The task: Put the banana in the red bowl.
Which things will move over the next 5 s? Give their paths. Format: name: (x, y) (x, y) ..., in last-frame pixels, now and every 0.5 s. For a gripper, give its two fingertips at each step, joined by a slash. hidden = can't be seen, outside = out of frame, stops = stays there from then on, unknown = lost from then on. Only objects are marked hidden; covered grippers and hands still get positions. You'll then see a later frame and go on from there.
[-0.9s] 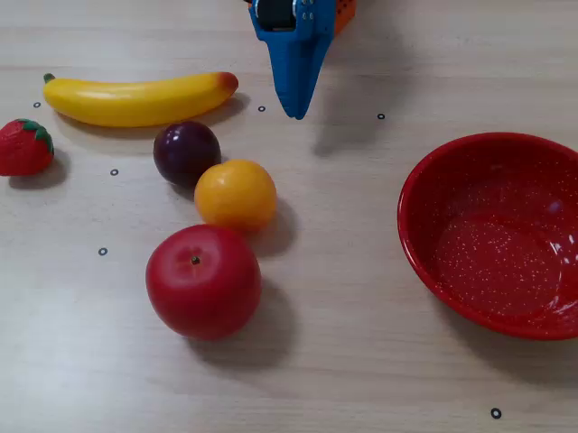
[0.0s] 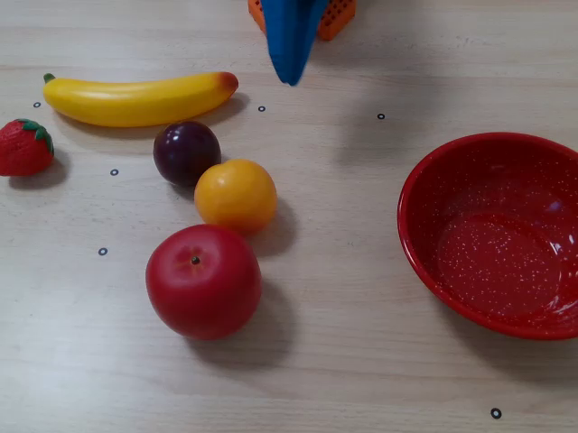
yellow banana: (140, 101) (140, 101) (140, 101) (140, 101) (140, 101) (137, 86) (146, 69) (146, 55) (244, 59) (449, 103) (489, 150)
blue robot gripper: (284, 82)/(294, 85) (194, 65)/(203, 65) (110, 45)/(121, 44) (116, 59)/(129, 34) (119, 112)/(133, 57) (128, 123)/(132, 73) (139, 110)/(141, 65) (127, 98)/(139, 50) (238, 108)/(239, 58) (487, 154)/(450, 103) (530, 192)/(487, 145)

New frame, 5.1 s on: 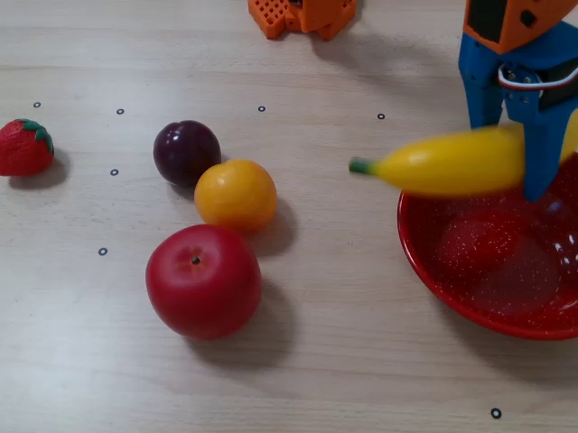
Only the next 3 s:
yellow banana: (491, 159) (528, 231) (523, 226) (519, 224) (524, 231) (519, 229) (515, 214)
blue robot gripper: (532, 199)/(489, 152) (521, 190)/(489, 163) (425, 105)/(408, 90) (340, 40)/(337, 34) (304, 54)/(304, 48) (295, 92)/(301, 93) (295, 113)/(303, 115)

